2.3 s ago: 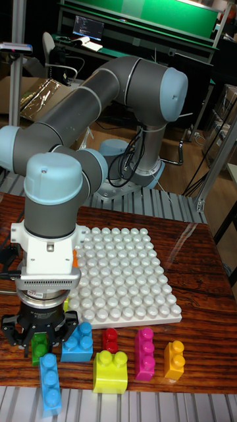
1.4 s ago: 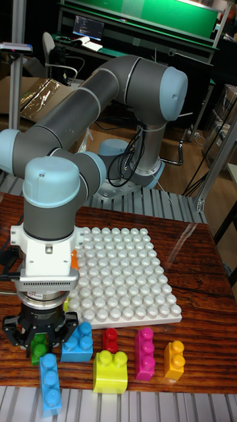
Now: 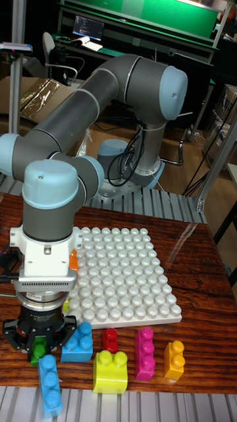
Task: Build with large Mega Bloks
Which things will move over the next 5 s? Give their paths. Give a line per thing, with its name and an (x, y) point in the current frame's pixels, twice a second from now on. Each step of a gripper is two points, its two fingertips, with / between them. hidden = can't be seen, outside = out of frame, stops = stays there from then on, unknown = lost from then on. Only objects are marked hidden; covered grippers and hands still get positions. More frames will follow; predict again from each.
green block: (39, 349) (38, 338) (38, 327) (48, 314) (67, 300) (79, 297) (91, 294) (91, 294) (90, 294) (89, 295) (88, 295)
black two-finger gripper: (29, 360)/(48, 358) (28, 348)/(48, 348) (27, 337)/(47, 337) (38, 324)/(57, 325) (56, 309)/(75, 310) (69, 306)/(87, 307) (82, 303)/(99, 304) (82, 302)/(99, 303) (83, 302)/(98, 302) (82, 303)/(98, 303) (81, 304)/(97, 303)

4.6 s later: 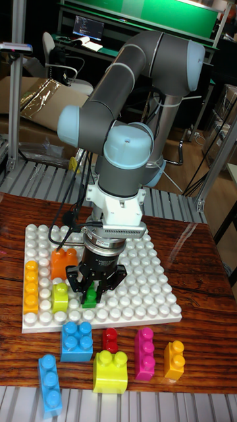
black two-finger gripper: (82, 304)/(98, 303) (81, 305)/(97, 304) (80, 305)/(96, 304) (80, 304)/(97, 302) (80, 302)/(99, 300) (81, 301)/(99, 298) (81, 300)/(98, 297) (83, 295)/(95, 293) (85, 290)/(92, 290) (85, 288)/(90, 288) (85, 290)/(89, 290)

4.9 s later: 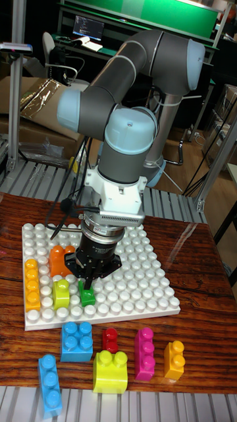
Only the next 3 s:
black two-finger gripper: (85, 289)/(89, 290) (85, 292)/(89, 293) (85, 295)/(89, 296) (85, 295)/(89, 295) (83, 294)/(87, 294) (80, 292)/(84, 293) (77, 291)/(81, 291)

